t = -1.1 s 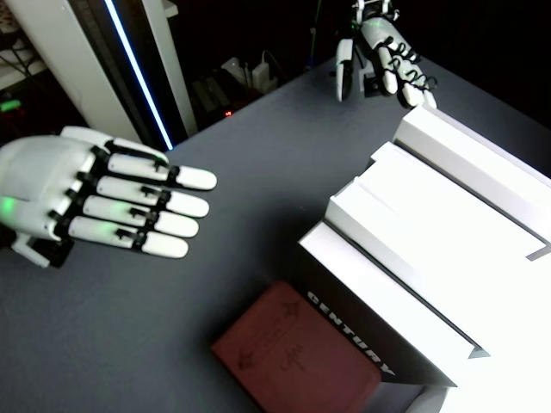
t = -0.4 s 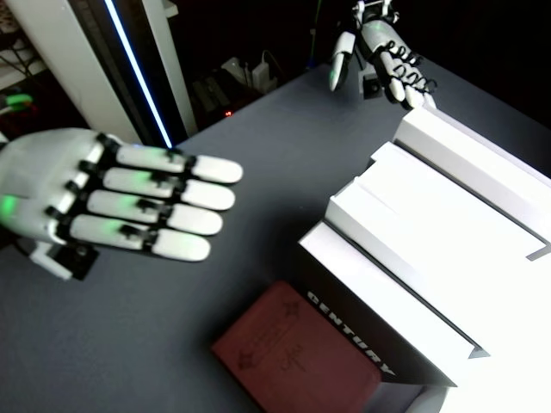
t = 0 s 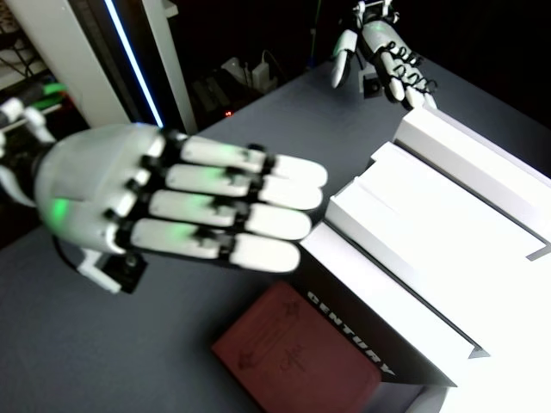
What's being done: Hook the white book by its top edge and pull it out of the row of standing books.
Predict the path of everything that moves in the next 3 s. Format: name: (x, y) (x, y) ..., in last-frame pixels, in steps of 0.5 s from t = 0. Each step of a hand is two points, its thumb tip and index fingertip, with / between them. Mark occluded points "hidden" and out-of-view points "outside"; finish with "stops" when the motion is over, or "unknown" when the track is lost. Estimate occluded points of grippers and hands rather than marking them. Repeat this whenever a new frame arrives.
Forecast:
white book with black cover patch: (381, 284) (381, 284) (380, 280) (362, 243) (322, 206) (297, 225) (297, 225)
left robot hand: (231, 181)/(325, 176) (275, 182)/(379, 190) (281, 173)/(387, 184) (245, 138)/(337, 139) (201, 114)/(260, 144) (168, 121)/(205, 153) (141, 150)/(179, 176)
right robot hand: (335, 85)/(399, 99) (336, 92)/(399, 100) (336, 92)/(398, 100) (336, 86)/(401, 96) (342, 83)/(408, 88) (348, 83)/(419, 81) (346, 83)/(418, 82)

